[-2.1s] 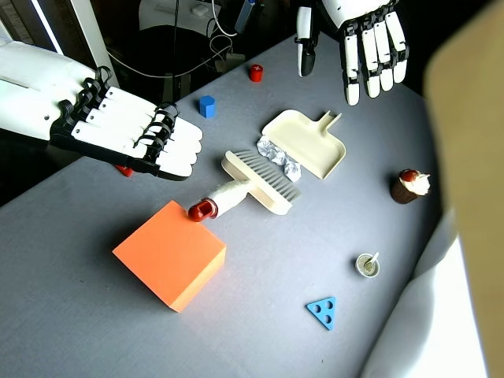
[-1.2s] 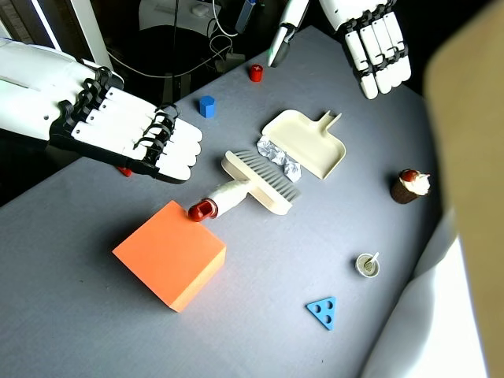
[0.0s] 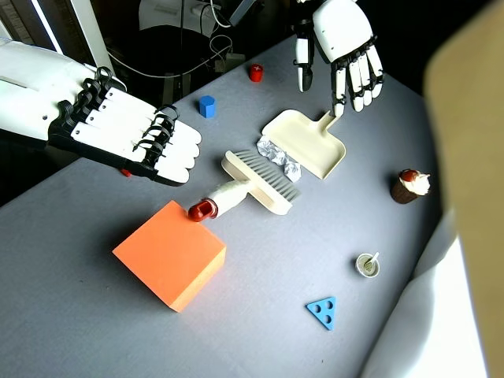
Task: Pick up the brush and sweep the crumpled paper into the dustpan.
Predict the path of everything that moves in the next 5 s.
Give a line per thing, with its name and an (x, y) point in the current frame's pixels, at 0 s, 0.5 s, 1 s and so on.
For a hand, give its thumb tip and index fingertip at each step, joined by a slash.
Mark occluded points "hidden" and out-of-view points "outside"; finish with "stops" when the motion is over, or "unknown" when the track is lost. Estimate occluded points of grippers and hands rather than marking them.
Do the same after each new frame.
left robot hand: (130, 109)/(197, 137) (130, 109)/(197, 137) (130, 109)/(198, 135) (130, 111)/(197, 138) (130, 112)/(195, 139) (130, 112)/(196, 138) (130, 112)/(197, 137) (132, 120)/(198, 137) (139, 141)/(213, 118) (153, 154)/(232, 113) (167, 166)/(243, 130)
right robot hand: (304, 89)/(339, 114) (299, 99)/(331, 122) (300, 106)/(332, 127) (303, 110)/(334, 130) (301, 113)/(329, 131) (304, 112)/(327, 127) (307, 112)/(325, 123) (310, 114)/(326, 124) (316, 118)/(332, 129) stops

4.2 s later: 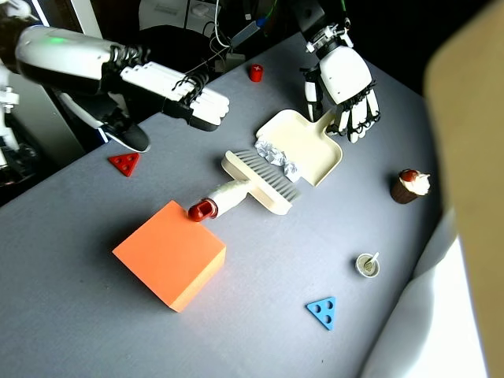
cream hand brush with red-tipped handle: (250, 186) (250, 186) (250, 186) (250, 186) (250, 186) (250, 186) (250, 186) (244, 185) (237, 191) (245, 170) (244, 170)
orange cube: (170, 255) (170, 255) (170, 255) (170, 255) (170, 255) (170, 255) (170, 255) (170, 259) (172, 265) stops
left robot hand: (144, 146)/(225, 102) (159, 159)/(236, 119) (173, 171)/(247, 136) (187, 183)/(258, 154) (201, 195)/(270, 171) (214, 207)/(281, 188) (227, 218)/(292, 205) (227, 227)/(265, 210) (223, 229)/(255, 213) (237, 210)/(271, 188) (236, 210)/(277, 191)

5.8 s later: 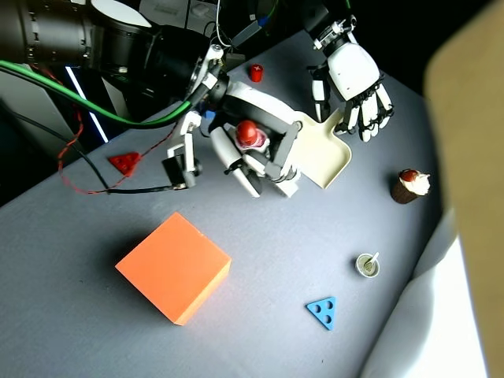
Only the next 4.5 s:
cream hand brush with red-tipped handle: (261, 156) (277, 149) (289, 141) (293, 134) (289, 130) (270, 133) (251, 145) (229, 144) (219, 147) (215, 150)
left robot hand: (257, 195)/(291, 176) (276, 183)/(301, 165) (291, 176)/(316, 156) (299, 165)/(322, 144) (298, 163)/(322, 142) (276, 171)/(303, 148) (250, 184)/(280, 159) (227, 184)/(259, 160) (216, 187)/(249, 161) (203, 180)/(245, 149)
right robot hand: (322, 120)/(337, 132) (320, 121)/(335, 132) (320, 121)/(335, 132) (320, 121)/(335, 132) (320, 121)/(335, 132) (320, 121)/(335, 132) (320, 121)/(335, 132) (320, 121)/(335, 132) (318, 125)/(347, 145) (321, 123)/(364, 146)

